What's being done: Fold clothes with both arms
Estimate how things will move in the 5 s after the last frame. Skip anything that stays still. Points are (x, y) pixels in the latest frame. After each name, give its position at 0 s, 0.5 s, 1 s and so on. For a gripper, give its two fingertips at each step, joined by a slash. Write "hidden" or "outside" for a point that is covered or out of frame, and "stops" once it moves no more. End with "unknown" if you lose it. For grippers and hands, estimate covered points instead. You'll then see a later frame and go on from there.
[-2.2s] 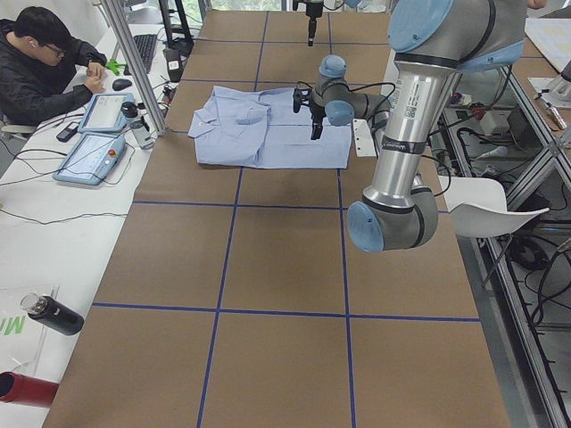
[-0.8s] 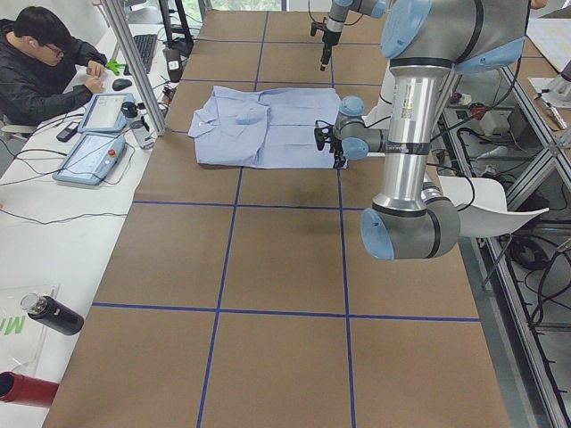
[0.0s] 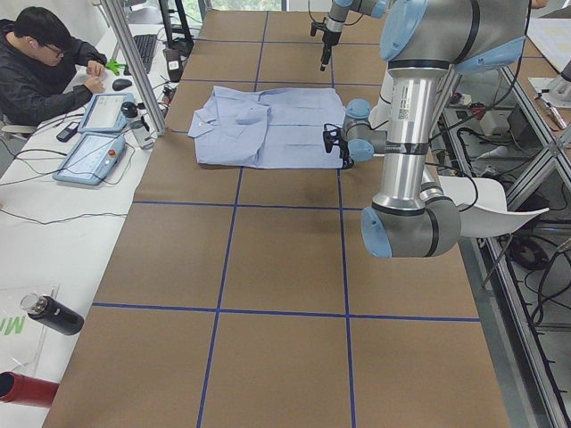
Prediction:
robot's left gripper: (344, 168)/(342, 158) (344, 167)/(342, 158) (344, 168)/(342, 159) (344, 169)/(342, 162) (343, 166)/(343, 165) (343, 165)/(342, 164) (343, 160)/(343, 160) (342, 157)/(342, 157) stops
robot's right gripper: (322, 70)/(322, 62) (322, 70)/(322, 62) (322, 70)/(322, 62) (322, 70)/(322, 62) (322, 70)/(322, 62) (323, 71)/(323, 62) (325, 73)/(326, 65) (327, 83)/(328, 76) (330, 86)/(330, 80) stops

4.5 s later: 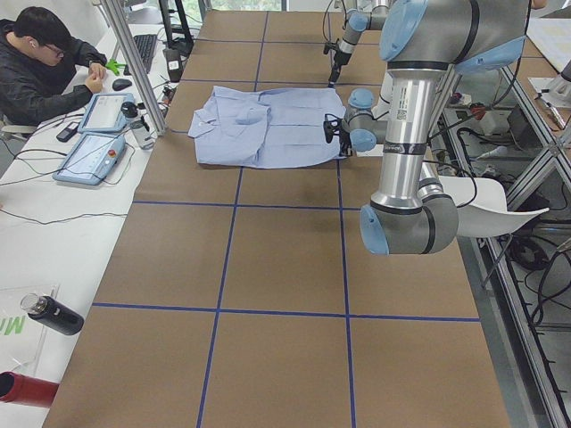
light blue shirt: (269, 128) (269, 128) (269, 128) (269, 128) (269, 128) (269, 127) (276, 124) (283, 121) (283, 125) (273, 129) (265, 131)
robot's left gripper: (341, 155)/(341, 155) (341, 154)/(341, 154) (341, 154)/(341, 154) (341, 154)/(341, 154) (341, 154)/(341, 154) (341, 154)/(341, 153) (346, 138)/(346, 138) (363, 110)/(363, 110) (334, 113)/(334, 113) (288, 115)/(288, 115) (266, 120)/(266, 120)
robot's right gripper: (330, 87)/(330, 81) (329, 88)/(330, 83) (330, 89)/(330, 85) (330, 90)/(331, 86) (331, 90)/(331, 88) (331, 88)/(331, 88) (335, 80)/(335, 80) (346, 57)/(346, 57) (327, 58)/(327, 58) (288, 57)/(288, 57) (264, 55)/(264, 55)

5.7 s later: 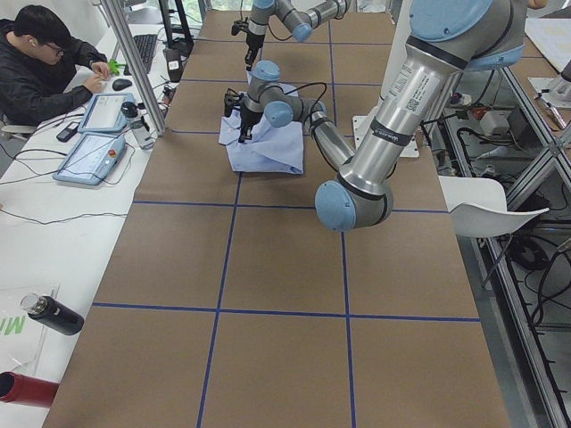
light blue shirt: (264, 130) (264, 130) (264, 130) (264, 130) (264, 130) (264, 130) (264, 130) (264, 131) (264, 132) (258, 135) (251, 140)
robot's left gripper: (242, 141)/(242, 141) (237, 151)/(237, 151) (243, 157)/(246, 144) (260, 170)/(264, 152) (282, 174)/(285, 156) (291, 173)/(294, 159) (296, 173)/(298, 161) (299, 173)/(300, 163) (300, 170)/(300, 170) (281, 180)/(281, 179) (226, 183)/(226, 183)
robot's right gripper: (249, 69)/(249, 69) (246, 78)/(246, 78) (244, 80)/(247, 75) (247, 76)/(251, 68) stops

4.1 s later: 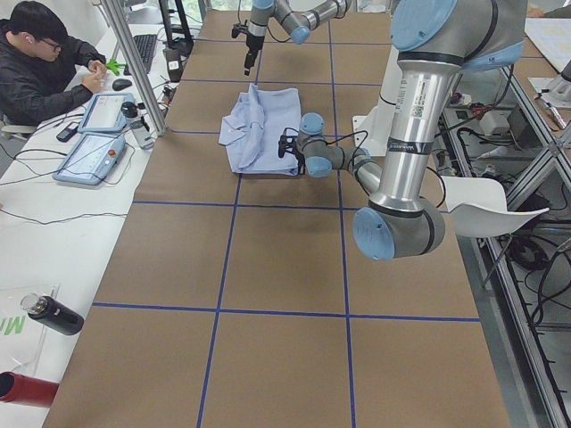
light blue shirt: (264, 132) (257, 136) (250, 140) (243, 144) (243, 146) (243, 147) (243, 147) (243, 147) (247, 146) (254, 143) (258, 142)
robot's left gripper: (299, 171)/(299, 171) (275, 181)/(275, 181) (217, 182)/(218, 182) (191, 168)/(191, 168) (203, 174)/(209, 161) (212, 176)/(221, 158) stops
robot's right gripper: (247, 75)/(252, 66) (247, 75)/(252, 67) (248, 76)/(252, 67) (248, 76)/(253, 68) (253, 84)/(258, 76) (265, 101)/(274, 94) (275, 111)/(284, 105) (282, 118)/(291, 112) (284, 116)/(287, 114) (296, 110)/(296, 110) (312, 113)/(312, 113)

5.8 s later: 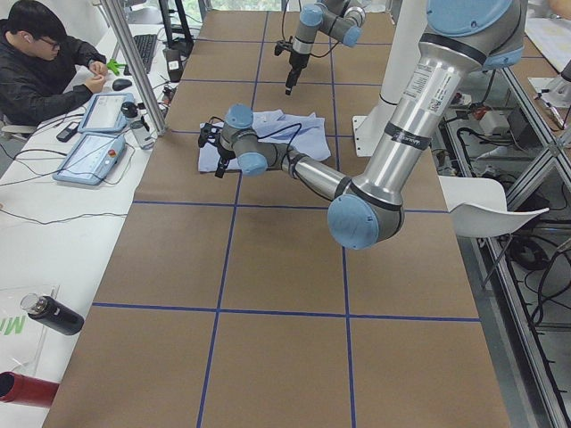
robot's left gripper: (219, 175)/(227, 157) (228, 179)/(236, 159) (234, 187)/(244, 168) stops
robot's right gripper: (288, 95)/(294, 86) (276, 94)/(279, 85) (267, 114)/(268, 100) (265, 127)/(262, 109) (274, 134)/(266, 117) (278, 136)/(268, 119) (280, 138)/(271, 120) (277, 130)/(267, 113) (274, 100)/(263, 84) (278, 80)/(267, 65) (268, 100)/(260, 84)

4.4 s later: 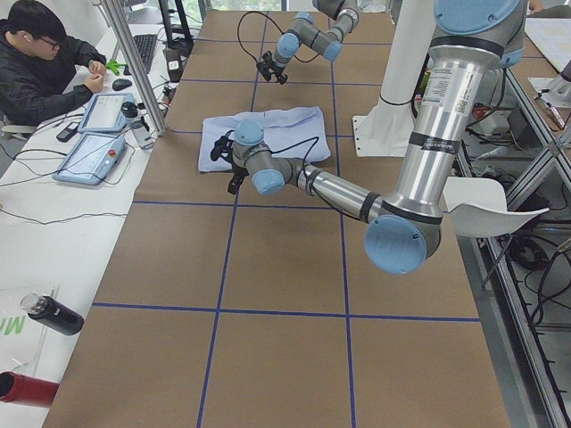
robot's right gripper: (277, 81)/(266, 65) (273, 91)/(264, 75) (256, 115)/(251, 98) (244, 126)/(241, 108) (244, 125)/(239, 107) (247, 122)/(241, 104) (247, 117)/(240, 99) (240, 122)/(237, 104) (242, 123)/(238, 105) (249, 115)/(242, 97) (251, 106)/(243, 90)

